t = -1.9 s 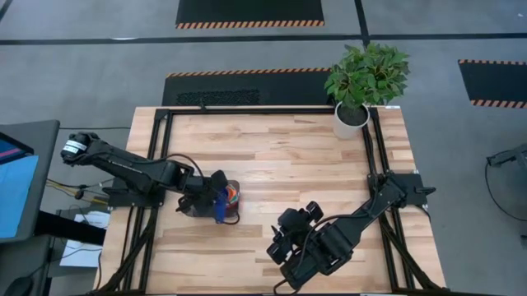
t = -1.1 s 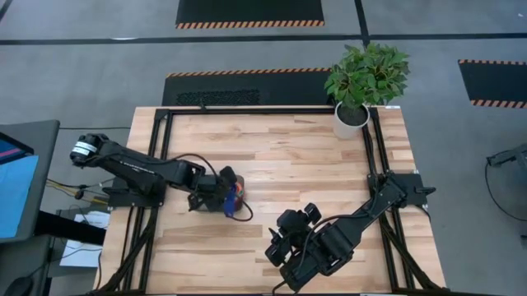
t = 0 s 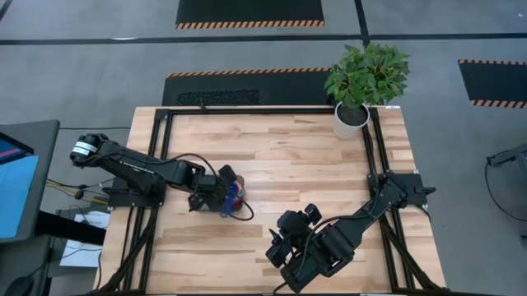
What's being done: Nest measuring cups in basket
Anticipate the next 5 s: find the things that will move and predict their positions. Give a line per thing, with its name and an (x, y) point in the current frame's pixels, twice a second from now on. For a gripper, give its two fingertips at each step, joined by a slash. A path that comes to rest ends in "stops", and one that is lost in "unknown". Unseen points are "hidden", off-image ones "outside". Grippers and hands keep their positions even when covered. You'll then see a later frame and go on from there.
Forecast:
blue measuring cup: (229, 200) (227, 198) (226, 195) (224, 193) (224, 191) stops
robot's left gripper: (226, 191)/(223, 193) (226, 193)/(224, 199) (232, 210)/(233, 216) (237, 209)/(239, 215) (239, 208)/(239, 209) (238, 207)/(238, 207) (233, 206)/(233, 206) (223, 203)/(223, 203) (216, 195)/(216, 195) (212, 207)/(212, 207) (210, 196)/(210, 196)
robot's right gripper: (269, 229)/(281, 216) (269, 228)/(280, 215) (272, 226)/(283, 211) (274, 231)/(284, 217) (273, 232)/(284, 218) (273, 235)/(283, 220) (273, 236)/(284, 221) stops

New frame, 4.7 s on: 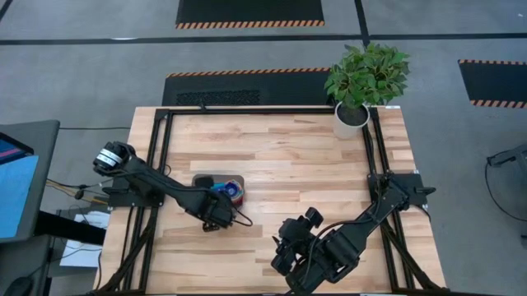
robot's left gripper: (213, 203)/(213, 203) (210, 193)/(210, 193) (200, 201)/(200, 201) (194, 224)/(194, 224) (175, 215)/(175, 215) (178, 209)/(178, 209) (190, 204)/(190, 204) (200, 195)/(200, 195) (206, 184)/(206, 184) (207, 177)/(207, 177) (207, 168)/(207, 168)
robot's right gripper: (273, 237)/(283, 222) (272, 239)/(283, 224) (270, 241)/(281, 225) (277, 253)/(281, 234) (301, 251)/(301, 228) (295, 278)/(283, 257) (332, 234)/(321, 216) (334, 215)/(325, 199) (331, 202)/(324, 188) (334, 195)/(329, 181) (334, 188)/(330, 174)

